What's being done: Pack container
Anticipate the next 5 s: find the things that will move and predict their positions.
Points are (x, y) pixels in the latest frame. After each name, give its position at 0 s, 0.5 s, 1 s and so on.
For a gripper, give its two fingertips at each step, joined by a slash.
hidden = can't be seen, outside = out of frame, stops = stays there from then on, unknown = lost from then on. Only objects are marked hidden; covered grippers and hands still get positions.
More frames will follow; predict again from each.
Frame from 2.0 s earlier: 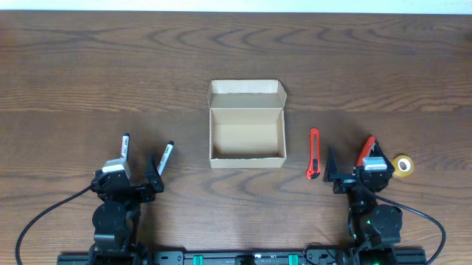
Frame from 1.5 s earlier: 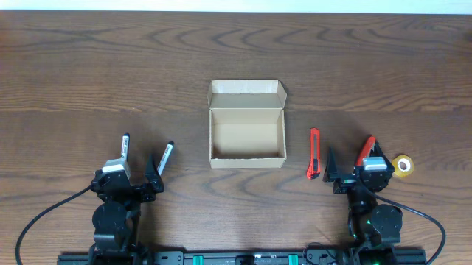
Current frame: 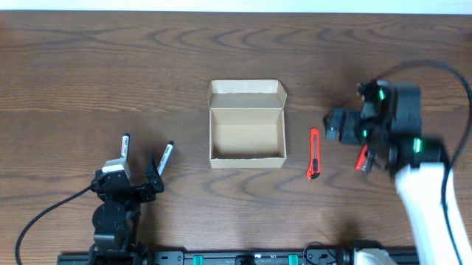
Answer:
red utility knife: (314, 153) (314, 153) (314, 153) (314, 153) (314, 153) (314, 153) (315, 153) (319, 155) (319, 153) (295, 123) (261, 127)
robot's right gripper: (328, 119)/(366, 123) (310, 136)/(346, 140) (301, 158)/(334, 159) (300, 151)/(333, 153) (306, 157)/(339, 162) (308, 150)/(335, 154) (306, 152)/(336, 156) (315, 155)/(329, 157) (319, 154)/(319, 154) (310, 105)/(310, 105) (259, 132)/(259, 132)

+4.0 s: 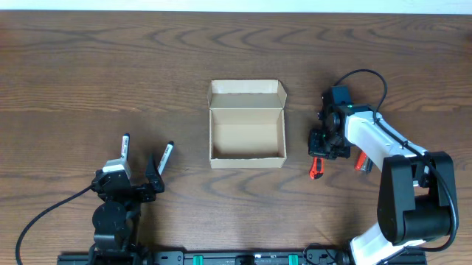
red utility knife: (319, 153) (295, 123) (261, 127) (255, 137) (256, 145) (255, 150) stops
robot's right gripper: (319, 154)/(319, 154) (310, 105)/(310, 105) (259, 132)/(259, 132) (259, 134)/(259, 134) (260, 146)/(260, 146) (255, 156)/(258, 136) (269, 93)/(290, 75) (370, 89)/(409, 103) (362, 131)/(394, 150) (352, 145)/(382, 163) (349, 142)/(378, 158)

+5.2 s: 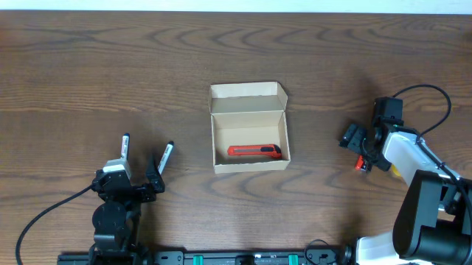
red and black stapler: (367, 154) (362, 151) (351, 148) (312, 144) (272, 139) (252, 147) stops
robot's right gripper: (349, 143)/(378, 159) (359, 151)/(366, 155) (353, 147)/(355, 148) (277, 128)/(278, 126) (259, 135)/(259, 133) (252, 149)/(252, 147) (251, 152)/(251, 143) (260, 124)/(269, 103) (399, 106)/(433, 119) (407, 135)/(433, 154) (384, 142)/(409, 158)

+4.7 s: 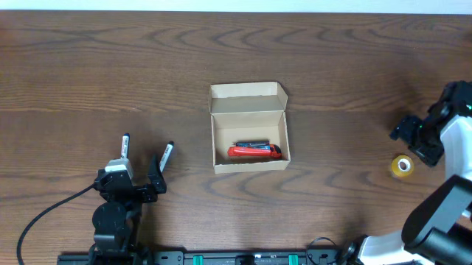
yellow tape roll: (402, 166) (402, 166) (402, 166) (402, 166) (402, 166) (400, 166) (393, 163) (381, 156) (335, 115) (282, 115) (261, 138)
robot's right gripper: (395, 139)/(421, 157) (380, 141)/(406, 157) (377, 148)/(402, 164) (379, 148)/(404, 163) (376, 153)/(401, 168) (378, 154)/(403, 169) (373, 148)/(397, 165) (380, 155)/(380, 155) (337, 115)/(337, 115) (268, 127)/(268, 127) (260, 143)/(260, 143)

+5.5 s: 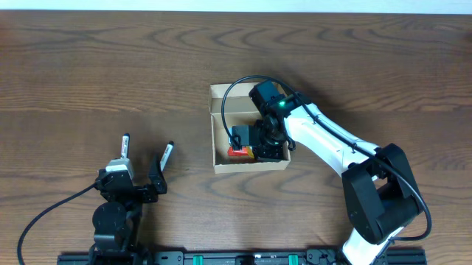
white marker with black cap: (162, 166) (162, 166) (162, 166) (162, 166) (162, 166) (162, 166) (162, 166) (162, 166) (162, 166) (166, 166) (173, 166)
robot's left gripper: (119, 160)/(156, 157) (120, 166)/(156, 162) (112, 174)/(151, 169) (96, 162)/(139, 156) (110, 155)/(151, 148) (125, 144)/(162, 142) (140, 148)/(174, 154) (149, 163)/(181, 169) (150, 165)/(177, 170) (163, 166)/(164, 166) (183, 129)/(184, 129)
robot's right gripper: (258, 154)/(258, 154) (253, 151)/(253, 137) (269, 110)/(276, 94) (318, 71)/(354, 56) (347, 70)/(387, 68) (359, 91)/(397, 96) (359, 91)/(396, 97) (358, 93)/(396, 99) stops

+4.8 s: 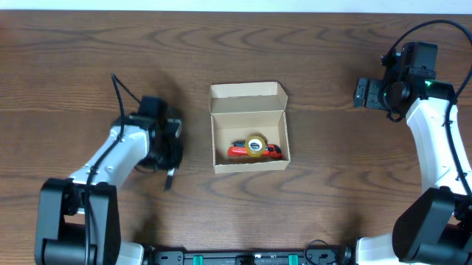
yellow tape roll: (255, 146) (255, 146) (255, 146) (257, 145) (260, 142) (264, 139) stops
white marker with black cap: (173, 166) hidden hidden hidden hidden hidden (255, 145) stops
robot's left gripper: (173, 162)/(174, 162) (224, 131)/(224, 132) (248, 131)/(248, 132) (250, 138)/(250, 140) (246, 144)/(246, 155) (244, 127)/(248, 147) (154, 94)/(189, 111) (82, 126)/(127, 122) (108, 153)/(144, 154) (111, 157)/(144, 156) (114, 155)/(146, 154)

